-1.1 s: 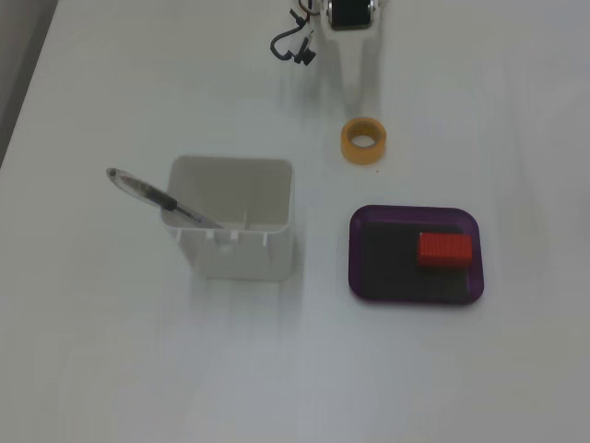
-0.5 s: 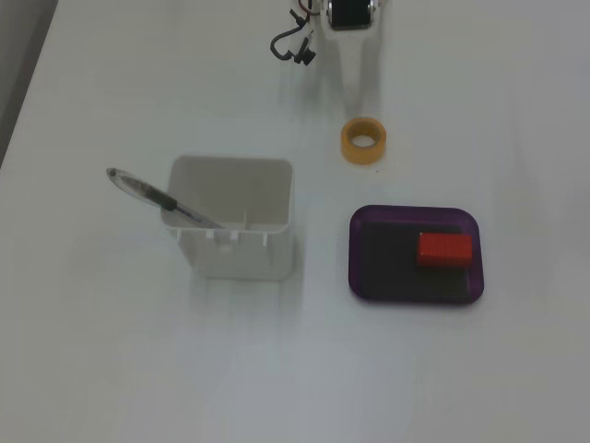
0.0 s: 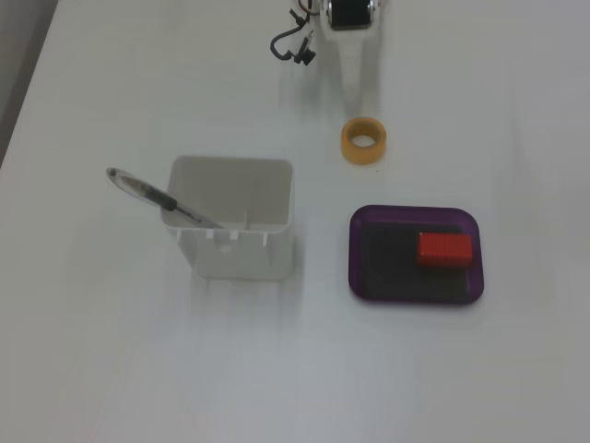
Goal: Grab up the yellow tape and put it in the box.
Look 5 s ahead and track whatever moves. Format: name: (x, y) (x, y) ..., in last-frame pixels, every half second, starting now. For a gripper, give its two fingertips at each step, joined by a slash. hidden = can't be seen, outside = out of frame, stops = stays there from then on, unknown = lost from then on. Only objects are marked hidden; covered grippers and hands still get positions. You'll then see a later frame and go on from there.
yellow tape roll: (363, 140) (363, 140) (363, 140) (363, 140) (363, 140) (363, 140) (370, 133) (392, 126) (450, 132) (433, 167) (415, 202)
gripper: (348, 98)/(348, 99) (348, 98)/(348, 99) (350, 92)/(350, 92) (350, 87)/(350, 87) (353, 96)/(353, 106) (372, 98)/(376, 120) (369, 110)/(372, 130) (389, 115)/(389, 116) (453, 140)/(454, 141) (405, 215)/(405, 215) (399, 220)/(399, 220)

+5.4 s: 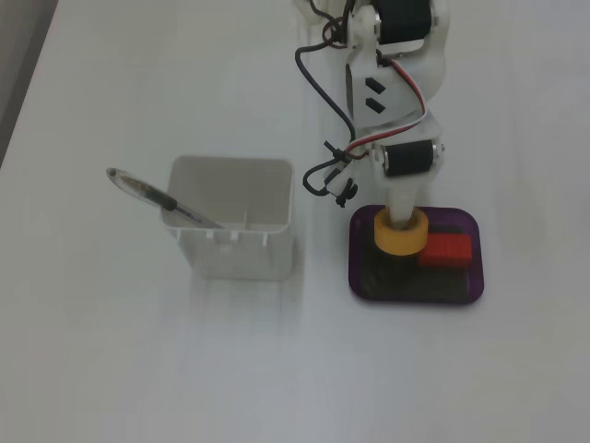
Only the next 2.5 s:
yellow tape roll: (401, 231) (395, 238) (390, 246) (384, 254) (383, 250) (382, 245)
ballpoint pen: (166, 200) (162, 202) (158, 205) stops
gripper: (399, 220)/(399, 220) (374, 224)/(374, 224) (385, 222)/(386, 222) (386, 224)/(391, 237) (389, 163)/(396, 177) (372, 63)/(377, 67)

